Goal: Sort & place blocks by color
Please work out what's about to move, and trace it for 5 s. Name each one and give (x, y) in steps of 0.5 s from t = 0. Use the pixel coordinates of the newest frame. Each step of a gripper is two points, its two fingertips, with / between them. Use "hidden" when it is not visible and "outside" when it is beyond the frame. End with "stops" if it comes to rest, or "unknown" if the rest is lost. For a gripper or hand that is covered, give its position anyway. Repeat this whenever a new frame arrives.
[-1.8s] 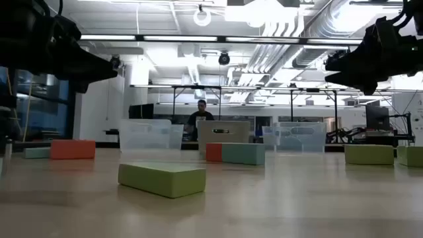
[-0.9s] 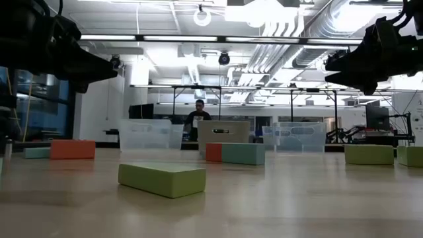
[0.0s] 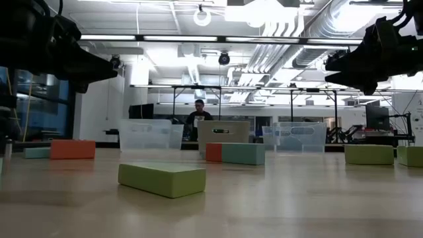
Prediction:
robot's left gripper: (116, 73)/(113, 68) (116, 73)/(113, 68) (116, 73)/(113, 68) (116, 73)/(113, 68) (116, 73)/(113, 68) (116, 74)/(114, 67) (116, 74)/(114, 67) (116, 74)/(114, 67) (116, 74)/(114, 67) (117, 69)/(115, 62) (118, 62)/(115, 54)
robot's right gripper: (325, 70)/(325, 80) (325, 70)/(325, 80) (325, 70)/(325, 80) (325, 70)/(325, 80) (324, 71)/(325, 80) (323, 58)/(324, 72) (327, 29)/(325, 46) (328, 17)/(330, 34) (346, 52)/(343, 66) (354, 84)/(344, 94) (364, 116)/(351, 121)

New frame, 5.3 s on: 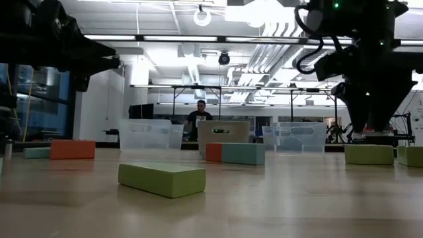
green block: (369, 155) (369, 155) (370, 155) (356, 145) (310, 115) (265, 85) (278, 96) (289, 116) (290, 138) (290, 145) (290, 147)
robot's right gripper: (378, 133)/(359, 134) (381, 157)/(361, 153) (380, 165)/(367, 161) (376, 162)/(371, 161) (283, 106)/(285, 107) (259, 89)/(265, 89) (276, 100)/(283, 100) (283, 120)/(289, 120) (286, 141)/(292, 141) (288, 147)/(294, 147) (287, 147)/(297, 147)

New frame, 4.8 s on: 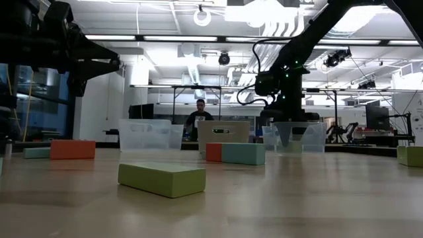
robot's left gripper: (118, 66)/(118, 57) (118, 66)/(118, 57) (118, 72)/(118, 64) (119, 34)/(117, 24) (116, 42)/(117, 34) (108, 83)/(111, 76) (96, 112)/(100, 107) (93, 118)/(97, 114) (84, 130)/(87, 127) (80, 141)/(82, 139) (78, 143)/(79, 140)
robot's right gripper: (286, 147)/(295, 147) (280, 135)/(290, 135) (270, 101)/(279, 101) (256, 65)/(266, 66) (256, 42)/(266, 44) stops

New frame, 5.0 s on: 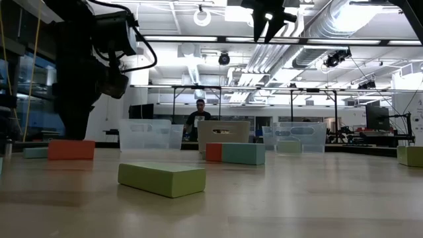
red block: (71, 149) (71, 150) (71, 150) (71, 150) (71, 150) (74, 149) (107, 129) (141, 109) (158, 103) (153, 120) (151, 133)
robot's left gripper: (78, 143)/(79, 140) (78, 137)/(81, 131) (76, 139)/(79, 131) (78, 141)/(78, 135) (76, 151)/(77, 147) (80, 154)/(81, 153) (119, 132)/(119, 130) (162, 101)/(164, 99) (158, 101)/(160, 100) (156, 121)/(158, 120) (153, 137)/(156, 136)
robot's right gripper: (256, 42)/(265, 44) (257, 43)/(266, 44) (257, 43)/(266, 44) (256, 42)/(266, 44) (256, 42)/(266, 44) (256, 42)/(266, 44) (254, 41)/(264, 44) (250, 37)/(260, 40) stops

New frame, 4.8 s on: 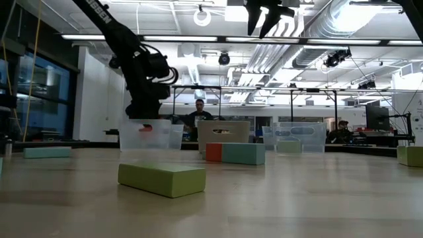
red block: (149, 130) (152, 137) (155, 143) stops
robot's left gripper: (154, 132)/(156, 132) (155, 137)/(158, 136) (155, 137)/(159, 136) (162, 119)/(167, 117) (154, 90)/(158, 87) (144, 72)/(148, 67) (142, 68)/(144, 63) stops
robot's right gripper: (250, 36)/(260, 39) (250, 37)/(260, 39) (253, 37)/(263, 40) (249, 35)/(258, 40) (247, 26)/(258, 36) (246, 34)/(260, 45) (238, 49)/(254, 61) (236, 94)/(254, 103) (235, 118)/(253, 125) (232, 141)/(251, 144) (237, 153)/(252, 154)

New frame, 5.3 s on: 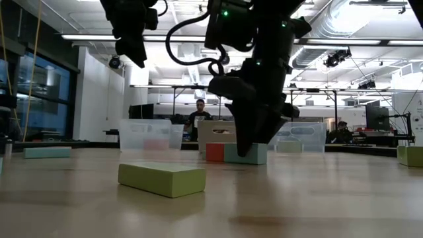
blue block: (245, 153) (233, 121) (222, 87) (220, 85) (225, 106) hidden hidden hidden hidden hidden hidden
robot's left gripper: (143, 67)/(144, 61) (143, 67)/(144, 61) (143, 67)/(144, 61) (143, 67)/(144, 61) (143, 67)/(145, 61) (144, 67)/(147, 61) (144, 67)/(148, 61) (144, 67)/(148, 61) (138, 69)/(141, 64) (119, 74)/(127, 68) (93, 86)/(102, 83)
robot's right gripper: (244, 157)/(253, 158) (231, 121)/(239, 123) (216, 78)/(223, 80) (222, 85)/(227, 85) (224, 106)/(229, 106) (229, 132)/(234, 133) (227, 133)/(234, 134) (222, 131)/(230, 133) (212, 114)/(221, 117) (210, 74)/(219, 77) (218, 59)/(226, 62)

